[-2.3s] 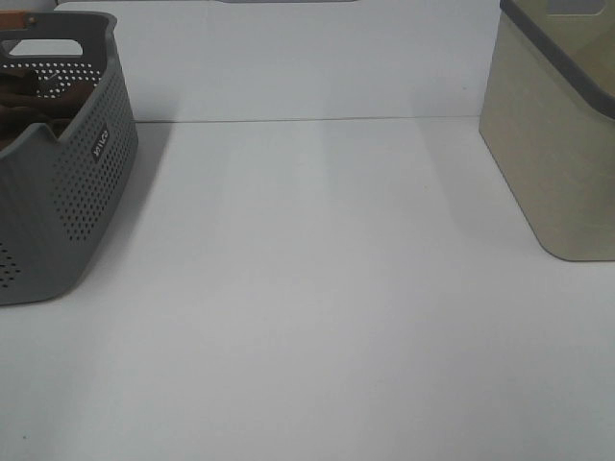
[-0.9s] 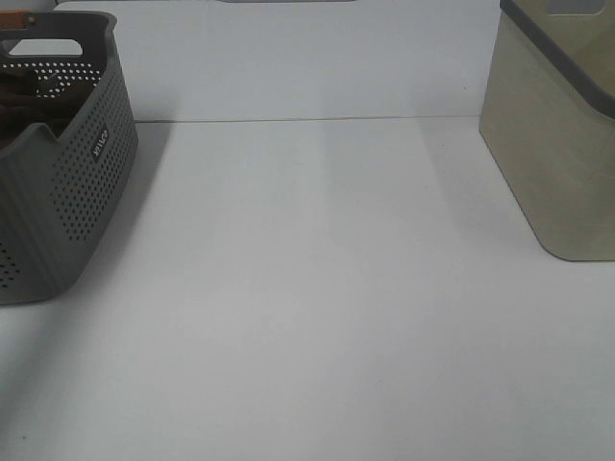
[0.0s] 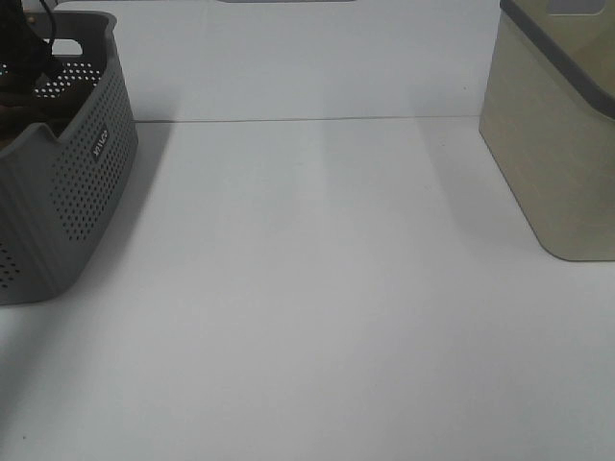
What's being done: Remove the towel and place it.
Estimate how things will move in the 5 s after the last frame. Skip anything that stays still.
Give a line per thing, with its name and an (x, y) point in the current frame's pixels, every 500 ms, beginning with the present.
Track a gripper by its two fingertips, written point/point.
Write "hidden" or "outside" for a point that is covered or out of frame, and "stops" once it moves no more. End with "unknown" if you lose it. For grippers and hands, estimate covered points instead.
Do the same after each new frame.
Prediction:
left gripper: (31, 98)/(8, 100) (31, 93)/(6, 95) (36, 99)/(10, 102) (45, 114)/(19, 118) (44, 116)/(27, 119) (36, 110)/(28, 112) (29, 98)/(22, 99) (25, 93)/(18, 94) (24, 90)/(17, 91) (23, 89)/(17, 90) (20, 85)/(14, 86)

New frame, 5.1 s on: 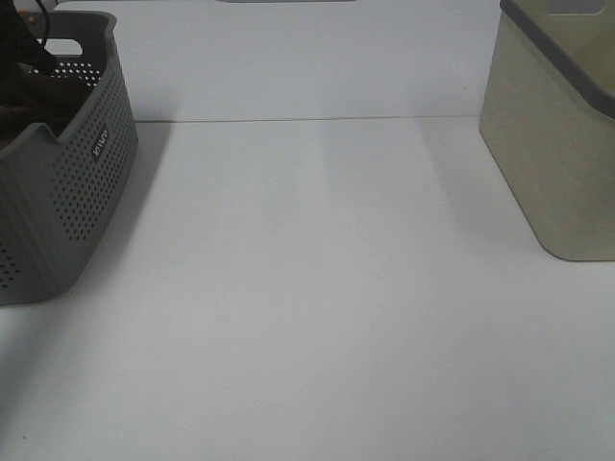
brown towel: (33, 106) (36, 77) (48, 63) (63, 62) (112, 65) (146, 65) (147, 67) (151, 65) (149, 64) (147, 64) (164, 75)
right gripper: outside outside outside outside outside outside (410, 198)/(444, 169) (286, 184)/(329, 145) (262, 152)/(298, 126) (237, 120)/(266, 107) (249, 122)/(266, 114)

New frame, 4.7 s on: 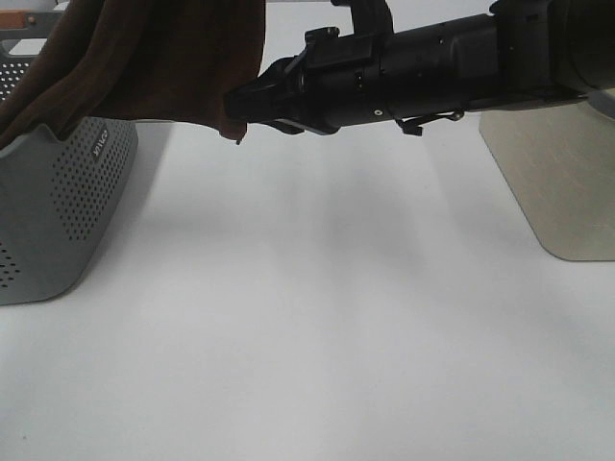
brown towel: (146, 63) (181, 85) (242, 78) (177, 57) (187, 75) (257, 112) (300, 133) (282, 91) (291, 57) (322, 85) (316, 95)
right gripper: (226, 106)/(252, 98) (269, 136)/(278, 128) (391, 111)/(396, 107) outside outside outside outside outside outside outside outside

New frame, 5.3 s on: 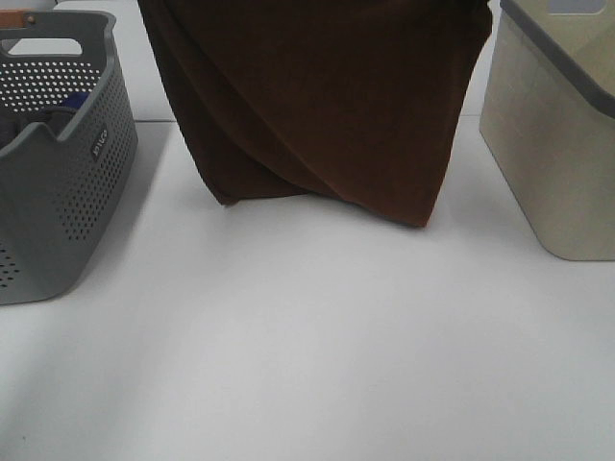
brown towel: (323, 98) (319, 155) (321, 257) (322, 312) (321, 326) stops
left gripper: outside (141, 82)/(133, 85) (143, 264)/(135, 267) (165, 388)/(156, 391) (178, 392)/(163, 392) (183, 345)/(159, 343) (172, 244)/(128, 240) (169, 147)/(109, 142) (210, 156)/(158, 149) (241, 163)/(195, 156) (233, 163)/(187, 154)
right gripper: outside (494, 156)/(502, 159) (555, 350)/(564, 352) (588, 438)/(598, 440) (579, 426)/(607, 422) (554, 383)/(610, 370) (490, 269)/(558, 249) (419, 152)/(482, 131) (403, 155)/(453, 142) (391, 160)/(431, 152) (396, 169)/(428, 163)

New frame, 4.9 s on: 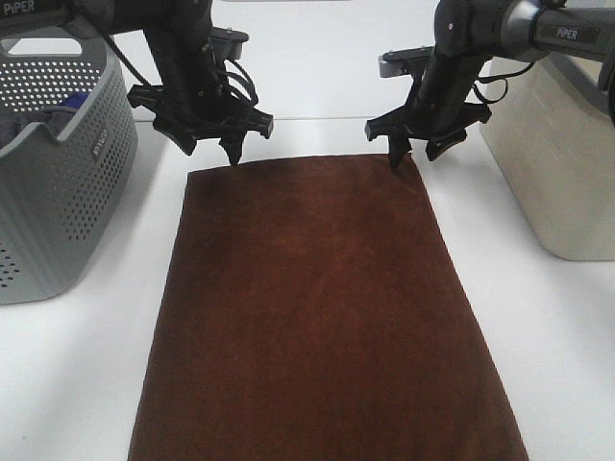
brown towel: (319, 327) (320, 327) (323, 327) (324, 327) (324, 327) (324, 327) (325, 324) (324, 311) (323, 293) (323, 291) (324, 296)
left gripper: (234, 164)/(188, 156) (228, 161)/(182, 149) (222, 165)/(178, 159) (219, 178)/(191, 177) (220, 183)/(200, 185) (217, 183)/(206, 184) (216, 178)/(209, 179) (227, 142)/(221, 142) (240, 112)/(234, 112) (247, 120)/(241, 121) (253, 131)/(245, 136)
right gripper: (394, 168)/(431, 160) (402, 173)/(418, 170) (410, 176)/(416, 174) (415, 177)/(420, 175) (415, 177)/(421, 175) (416, 177)/(422, 175) (417, 174)/(423, 172) (415, 140)/(421, 138) (404, 107)/(410, 106) (399, 104)/(404, 103) (397, 111)/(409, 108)

